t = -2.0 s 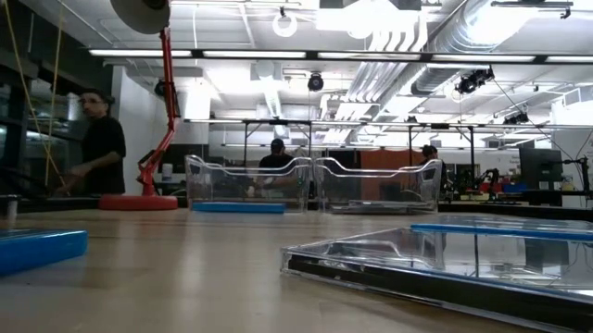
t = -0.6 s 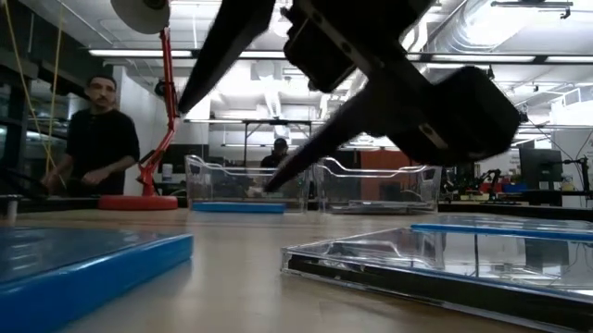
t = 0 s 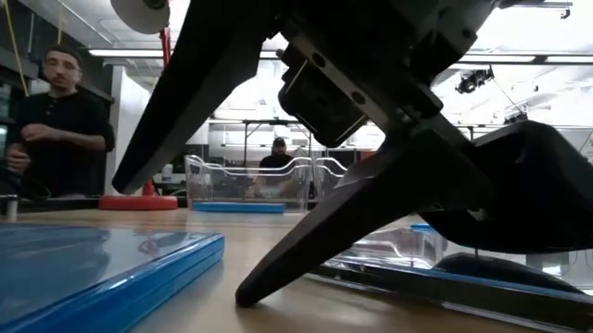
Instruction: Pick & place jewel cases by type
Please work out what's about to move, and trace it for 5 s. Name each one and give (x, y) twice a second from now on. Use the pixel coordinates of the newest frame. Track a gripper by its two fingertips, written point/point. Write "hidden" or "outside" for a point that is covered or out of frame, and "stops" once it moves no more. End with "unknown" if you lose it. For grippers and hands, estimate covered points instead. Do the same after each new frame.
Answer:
blue plastic disc case: (79, 265) (93, 259) (75, 233) (65, 215) (65, 182) hidden hidden hidden hidden hidden hidden
clear and black jewel case: (468, 270) (465, 271) (441, 273) (426, 275) stops
robot's right gripper: (129, 198)/(241, 301) (109, 192)/(215, 296) (37, 99)/(124, 213) (9, 75)/(115, 208) outside/(153, 140) outside/(324, 8) outside (423, 14)/(444, 58) (432, 38)/(441, 68) (443, 29)/(448, 61) (456, 20)/(457, 55)

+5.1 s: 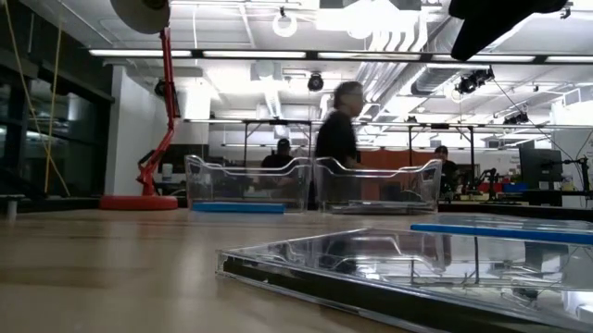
blue plastic disc case: hidden hidden hidden hidden hidden (304, 1) (298, 18) (302, 74) (272, 96) (264, 124) (260, 138)
robot's left gripper: outside outside outside outside outside outside outside/(272, 1) (285, 70)/(281, 72) (257, 88)/(254, 90) (252, 118)/(249, 121) (252, 131)/(248, 135)
robot's right gripper: (460, 17)/(460, 53) (479, 9)/(475, 49) (482, 7)/(478, 48) (478, 25)/(481, 57) (463, 42)/(477, 69) (428, 59)/(451, 81) (407, 70)/(433, 88) (408, 70)/(435, 89) (392, 79)/(422, 95) (380, 89)/(412, 103) (376, 87)/(408, 102)

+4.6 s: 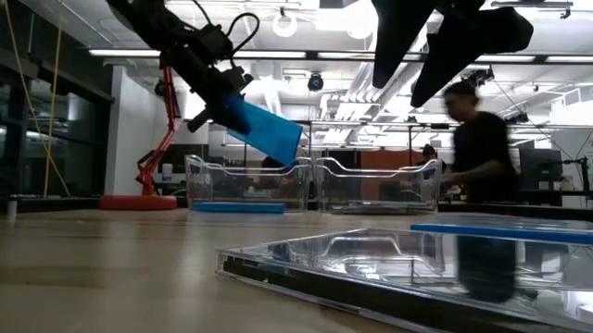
blue plastic disc case: (263, 130) (259, 140) (256, 149) (252, 158) (258, 163) (264, 167) (254, 180) (256, 202) stops
robot's left gripper: (253, 121)/(249, 125) (252, 131)/(248, 135) (250, 137)/(246, 141) (251, 138)/(243, 146) (253, 136)/(240, 148) (263, 133)/(249, 146) (245, 135)/(232, 146) (259, 129)/(246, 141) (273, 107)/(262, 122) (288, 62)/(282, 79) outside
robot's right gripper: (380, 89)/(412, 104) (376, 86)/(408, 102) (371, 84)/(404, 101) (371, 84)/(404, 101) (371, 84)/(404, 101) (370, 83)/(402, 100) (371, 83)/(403, 100) (371, 83)/(403, 100) (371, 84)/(403, 100) (380, 84)/(410, 100) (406, 81)/(432, 96)

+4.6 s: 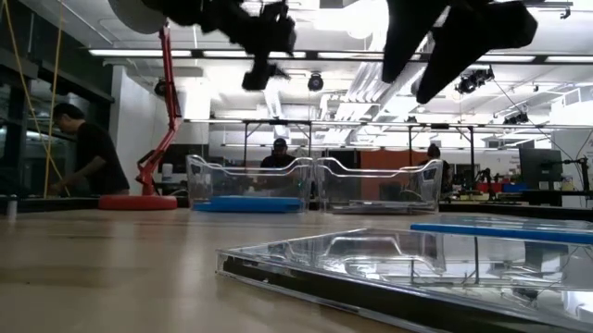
robot's left gripper: (293, 50)/(288, 69) outside outside outside outside (244, 29)/outside (207, 77)/(179, 18) (183, 114)/(126, 42) (169, 155)/(102, 82) (129, 157)/(32, 69) (138, 150)/(46, 59)
robot's right gripper: (388, 84)/(417, 100) (412, 81)/(438, 96) (434, 54)/(453, 72) outside/(498, 14) outside/(520, 1) outside outside outside (541, 126)/outside (536, 210)/outside (551, 219)/outside

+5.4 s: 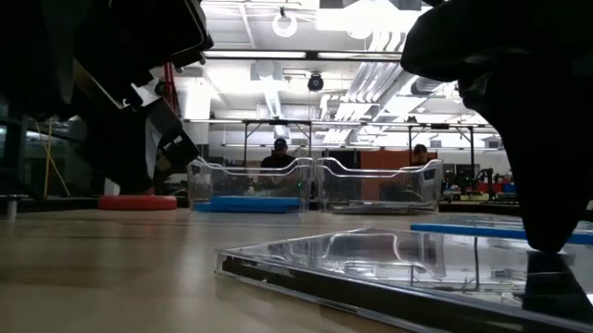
clear and black jewel case: (426, 275) (392, 274) (357, 273) (335, 274) (317, 275) (298, 276) (295, 274) (283, 245) (271, 188) (272, 144) (294, 147)
robot's left gripper: (138, 157)/(47, 72) (170, 206)/(142, 144) (157, 250)/(127, 178) (159, 261)/(130, 200) (166, 265)/(142, 212) (158, 274)/(130, 228) (164, 274)/(136, 232) (170, 272)/(144, 232) (188, 262)/(168, 223) (203, 253)/(187, 215) (201, 254)/(184, 215)
robot's right gripper: (542, 254)/outside (511, 251)/(584, 257) (437, 238)/(501, 247) (373, 222)/(433, 238) (382, 233)/(451, 253) (346, 267)/(420, 293) (326, 211)/(394, 243) (319, 195)/(385, 229) (265, 50)/(320, 102) (241, 50)/(293, 102) (278, 88)/(319, 121)

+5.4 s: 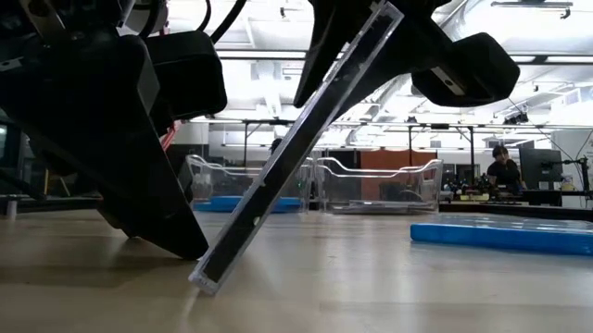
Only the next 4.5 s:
clear and black jewel case: (297, 148) (345, 155) (398, 88) hidden hidden hidden hidden hidden (387, 1) (379, 15)
robot's left gripper: (202, 253)/(182, 213) (204, 244)/(172, 205) (255, 137)/(238, 90) (235, 111)/(220, 80) (224, 103)/(218, 75) (234, 79)/(236, 46) (224, 83)/(231, 50) (229, 127)/(242, 96) (248, 132)/(261, 108) (295, 111)/(295, 86)
robot's right gripper: (300, 106)/(316, 119) (327, 102)/(330, 105) (378, 16)/(380, 20) outside outside outside outside outside outside (376, 2)/(377, 0)

